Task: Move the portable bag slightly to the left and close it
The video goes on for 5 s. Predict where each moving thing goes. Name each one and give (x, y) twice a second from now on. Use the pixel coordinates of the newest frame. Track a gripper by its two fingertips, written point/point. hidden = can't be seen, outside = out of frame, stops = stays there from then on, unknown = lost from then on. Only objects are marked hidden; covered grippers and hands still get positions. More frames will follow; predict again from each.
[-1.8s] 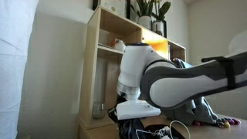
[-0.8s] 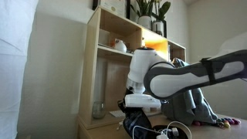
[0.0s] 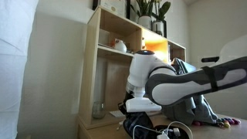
black zippered portable bag: (152, 131) (153, 130) (153, 130) (153, 130) (153, 130) (149, 131) (147, 132) (144, 132) (144, 132) (144, 130) (143, 127)
white charger with cable: (163, 135) (164, 135) (164, 135) (164, 135) (164, 135) (162, 134) (160, 134) (157, 134) (157, 134) (156, 133) (154, 133)
gripper: (128, 118)/(127, 118) (129, 118)/(129, 118) (129, 118)/(129, 118) (129, 118)/(129, 118) (129, 118)/(129, 118) (125, 120)/(124, 120) (120, 122)/(119, 123) (117, 124)/(116, 124) (117, 124)/(116, 124) (118, 120)/(117, 120) (121, 112)/(120, 112)

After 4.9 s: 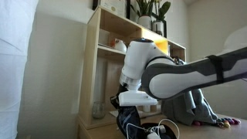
black zippered portable bag: (143, 127) (145, 127) (147, 127) (149, 128) (149, 128) (149, 130) (151, 135) hidden hidden hidden hidden
white charger with cable: (154, 133) (154, 133) (155, 133) (155, 132) (155, 132) (157, 133) (162, 135) hidden hidden hidden hidden
gripper: (121, 113)/(120, 113) (122, 110)/(121, 110) (125, 113)/(124, 113) (128, 114)/(127, 114) (127, 114)/(127, 114) (127, 117)/(126, 117) (125, 127)/(124, 127) (125, 132)/(124, 132) (124, 132)/(124, 133) (124, 132)/(123, 132) (117, 132)/(117, 132)

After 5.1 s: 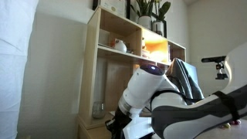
black zippered portable bag: hidden (135, 135) (128, 131) (128, 123) (132, 117) (134, 117) (133, 119) (133, 124) (133, 125) (134, 126) (134, 127)
white charger with cable: hidden (147, 136) (141, 134) (132, 130) (126, 125) (127, 124) (127, 125) (126, 127) (127, 127) (128, 127) (129, 129)
gripper: (114, 132)/(113, 132) (107, 128)/(107, 128) (104, 122)/(103, 122) (108, 108)/(107, 108) (126, 90)/(125, 90) (127, 91)/(126, 91) (127, 94)/(127, 94) (130, 105)/(130, 105) (134, 108)/(133, 109) (142, 113)/(141, 113) (144, 116)/(143, 116)

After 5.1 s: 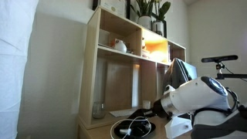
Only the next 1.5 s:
white charger with cable: (129, 129) (129, 129) (127, 132) (131, 134)
gripper: (144, 116)/(143, 116) (144, 116)/(143, 116) (143, 115)/(138, 117) (148, 113)/(137, 116)

